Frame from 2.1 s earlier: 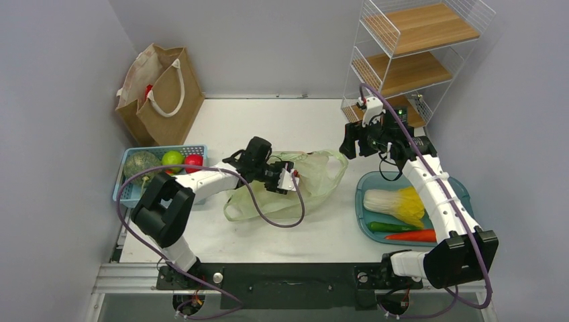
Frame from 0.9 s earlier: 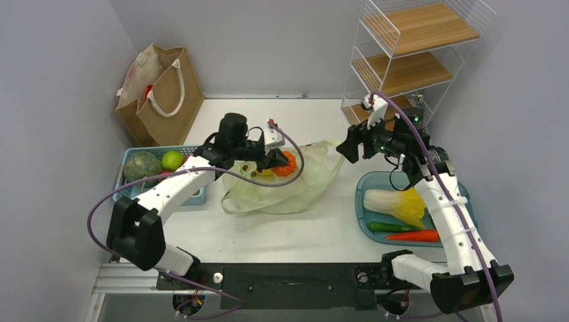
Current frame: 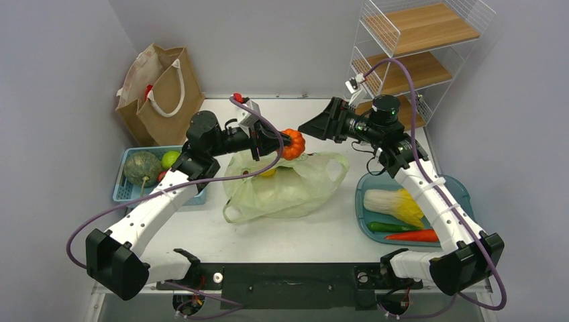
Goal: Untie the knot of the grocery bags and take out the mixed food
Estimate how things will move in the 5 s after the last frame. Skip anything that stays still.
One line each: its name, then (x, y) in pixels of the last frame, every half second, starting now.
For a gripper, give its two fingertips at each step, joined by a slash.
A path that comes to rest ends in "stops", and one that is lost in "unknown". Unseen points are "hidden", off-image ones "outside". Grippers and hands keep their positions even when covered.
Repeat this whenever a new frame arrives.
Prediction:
light green plastic bag: (284, 185) (284, 185) (284, 185) (284, 185) (284, 185) (284, 185) (285, 185) (282, 182) (282, 172) (283, 163) (277, 171)
small orange pumpkin: (292, 144) (295, 142) (297, 142) (345, 160) (390, 201) (385, 226) (379, 225) stops
robot's left gripper: (290, 138)/(291, 140) (293, 137)/(294, 139) (293, 136)/(294, 137) (290, 124)/(297, 147) (287, 132)/(295, 154) (282, 142)/(290, 164) (270, 186)/(270, 197) (267, 172)/(265, 192) (274, 149)/(270, 169) (272, 150)/(267, 167) (277, 186)/(275, 190)
robot's right gripper: (299, 128)/(311, 130) (295, 134)/(306, 136) (296, 135)/(301, 135) (334, 142)/(341, 144) (401, 206)/(413, 204) (390, 215)/(410, 201) (361, 184)/(380, 168) (349, 170)/(369, 157) (349, 170)/(369, 157) (348, 170)/(368, 158) (345, 167)/(364, 155)

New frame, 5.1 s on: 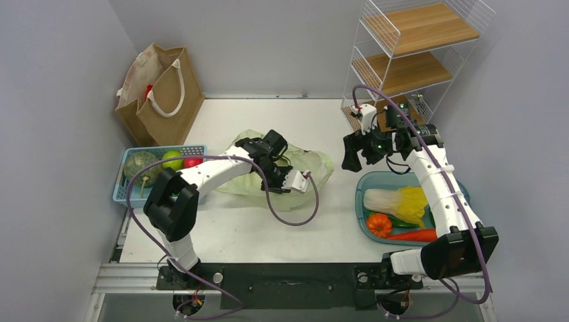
light green plastic bag: (276, 173) (276, 175) (277, 172) (272, 168) (275, 175) (280, 179) (282, 179) (278, 179) (276, 181) (276, 183) (276, 186)
green and orange mango: hidden (282, 157) (282, 157) (279, 164) (278, 191) (281, 195) (282, 194) (284, 195) (282, 189) (277, 178) (270, 168)
yellow lemon-like fruit: hidden (260, 159) (259, 160) (257, 162) (255, 172) hidden hidden hidden hidden hidden hidden
robot's left gripper: (282, 189)/(281, 194) (259, 153)/(262, 168) (241, 153)/(249, 169) (249, 179)/(250, 197) (258, 190)/(257, 202) (261, 177)/(260, 188) (264, 172)/(263, 189) (289, 187)/(286, 207) (282, 190)/(281, 205) (294, 168)/(296, 186) (274, 156)/(282, 176)
robot's right gripper: (342, 167)/(360, 155) (306, 150)/(323, 135) (280, 160)/(295, 144) (281, 155)/(282, 154) (286, 177)/(286, 175) (294, 173)/(295, 172) (287, 175)/(288, 174) (293, 177)/(294, 176) (294, 179)/(295, 178) (295, 183)/(296, 182) (298, 186)/(299, 185)

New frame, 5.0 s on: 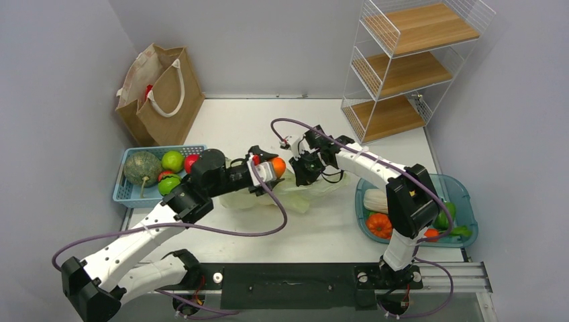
light green plastic bag: (276, 186) (271, 181) (265, 182) (272, 194) (277, 205) (277, 205) (277, 205) (279, 205) (279, 204) (278, 204) (274, 202)
green and orange mango: (272, 168) (239, 152) (208, 119) (181, 133) (161, 147) (167, 158) (168, 163) stops
yellow lemon-like fruit: hidden hidden hidden hidden (271, 196) (271, 196) (271, 196) hidden hidden hidden (273, 143)
robot's left gripper: (278, 157)/(285, 177) (238, 142)/(253, 153) (206, 111)/(224, 114) (154, 116)/(174, 116) (156, 148)/(171, 153) (162, 149)/(179, 160) (204, 118)/(216, 139) (287, 196)/(283, 214) (277, 189)/(274, 212) (272, 190)/(270, 204) (290, 162)/(293, 180)
robot's right gripper: (297, 185)/(298, 184) (303, 183)/(304, 182) (305, 180)/(306, 178) (303, 169)/(304, 167) (298, 166)/(299, 165) (298, 167)/(299, 166) (298, 169)/(299, 167) (298, 172)/(300, 171) (296, 173)/(297, 172) stops

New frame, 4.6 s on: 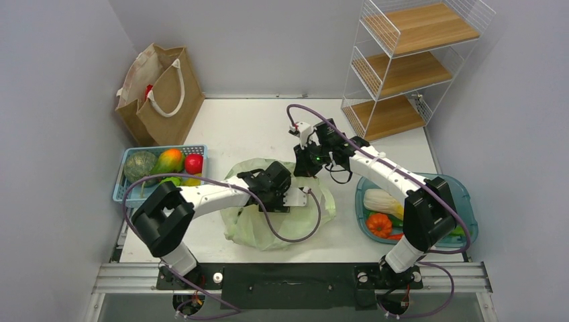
light green plastic bag: (277, 204) (273, 201) (273, 201) (273, 201) (273, 201) (276, 177) (281, 115) (287, 103) (292, 107) stops
green and orange mango: (168, 163) (168, 163) (168, 163) (168, 163) (169, 163) (170, 164) (170, 164) (170, 164) (170, 164) (172, 175) (174, 181)
yellow lemon-like fruit: hidden (273, 143) (193, 145) (189, 168) (191, 170) (192, 169) (192, 169) (192, 169) (192, 169) (196, 175) (199, 181)
brown jute tote bag: (160, 96) (160, 96) (160, 96) (160, 96) (160, 96) (160, 96) (160, 96) (160, 96) (158, 96) (183, 107) (198, 119)
red snack packet: (151, 93) (151, 93) (151, 93) (151, 93) (151, 93) (151, 93) hidden hidden hidden (181, 105) hidden
light blue perforated basket: (161, 176) (161, 176) (161, 176) (161, 176) (161, 176) (161, 176) (161, 176) (161, 176) (161, 176) (167, 188) (170, 195)
small striped green watermelon: (171, 186) hidden (171, 186) (171, 186) (171, 186) (171, 186) (171, 186) (171, 186) (171, 186) (178, 197) (181, 204)
yellow-green pear-like fruit: (192, 185) (192, 185) (192, 185) (192, 185) (192, 185) (192, 185) (192, 185) (192, 185) (192, 185) (198, 192) (201, 198)
robot's left gripper: (272, 189)/(271, 205) (278, 136)/(285, 153) (193, 132)/(208, 137) (180, 160)/(198, 163) (179, 156)/(202, 161) (181, 120)/(205, 128) (166, 92)/(191, 99) (155, 77)/(177, 84) (190, 99)/(191, 100) (198, 124)/(199, 125) (200, 126)/(207, 144)
robot's right gripper: (294, 175)/(295, 174) (294, 174)/(295, 173) (294, 174)/(295, 173) (294, 174)/(295, 174) (294, 175)/(295, 174) (294, 157)/(295, 156) (309, 89)/(310, 89) (304, 93)/(320, 93) (300, 94)/(320, 91) (299, 95)/(319, 91) (297, 101)/(316, 96)

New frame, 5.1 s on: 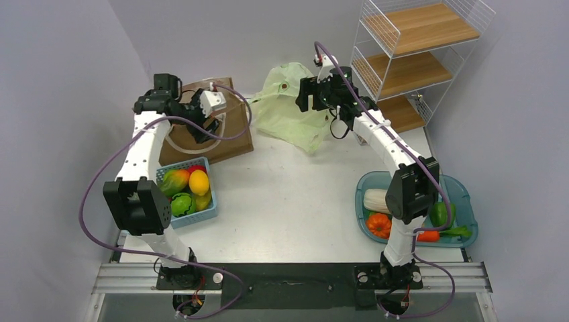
green and orange mango: (174, 182) (178, 187) (181, 191) stops
yellow lemon-like fruit: (199, 182) (201, 191) (203, 198) stops
brown jute tote bag: (202, 121) (212, 133) (230, 147) (250, 154) (253, 156) (260, 158) (276, 166) stops
red snack packet: hidden hidden hidden (254, 150) (253, 153) (257, 156) (270, 173) hidden hidden hidden (297, 125)
red apple: (196, 173) (202, 180) (206, 186) (206, 187) (206, 187) (206, 187) (205, 188) hidden hidden (205, 189) (206, 189)
small striped green watermelon: (181, 205) (181, 211) (180, 216) stops
yellow-green pear-like fruit: (202, 199) (201, 208) (201, 216) stops
robot's left gripper: (209, 117)/(218, 136) (247, 139)/(247, 141) (273, 168)/(272, 170) (265, 146)/(265, 175) (201, 112)/(222, 128) (226, 141)/(227, 142) (237, 169)/(238, 170) (237, 174)/(238, 176) (237, 175)/(237, 176) (234, 163)/(235, 165) (230, 144)/(232, 146)
robot's right gripper: (296, 102)/(316, 97) (306, 102)/(326, 97) (306, 99)/(325, 93) (280, 121)/(298, 107) (282, 137)/(287, 131) (298, 131)/(299, 129) (291, 153)/(300, 134) (269, 172)/(270, 157) (275, 186)/(273, 168) (280, 167)/(281, 165) (299, 126)/(301, 125)

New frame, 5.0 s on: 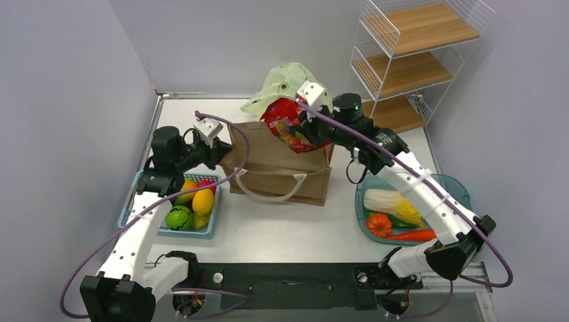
red snack packet: (293, 125) (350, 122) (349, 128) (318, 156) (309, 171) (293, 161) (291, 154) (371, 129) (404, 119) (425, 102) (423, 80)
robot's left gripper: (230, 145)/(232, 147) (225, 139)/(233, 147) (222, 96)/(238, 118) (286, 119)/(290, 142) (302, 162)/(302, 165) (284, 149)/(283, 152) (282, 141)/(281, 146) (272, 89)/(280, 108) (273, 90)/(281, 109) (268, 99)/(276, 121) (267, 106)/(275, 127)
robot's right gripper: (297, 127)/(299, 126) (351, 124)/(353, 124) (350, 130)/(352, 130) (322, 158)/(323, 156) (313, 175)/(314, 171) (315, 181)/(325, 157) (314, 168)/(315, 166) (370, 158)/(372, 157) (391, 152)/(394, 152) (409, 111)/(411, 112) (407, 79)/(409, 80)

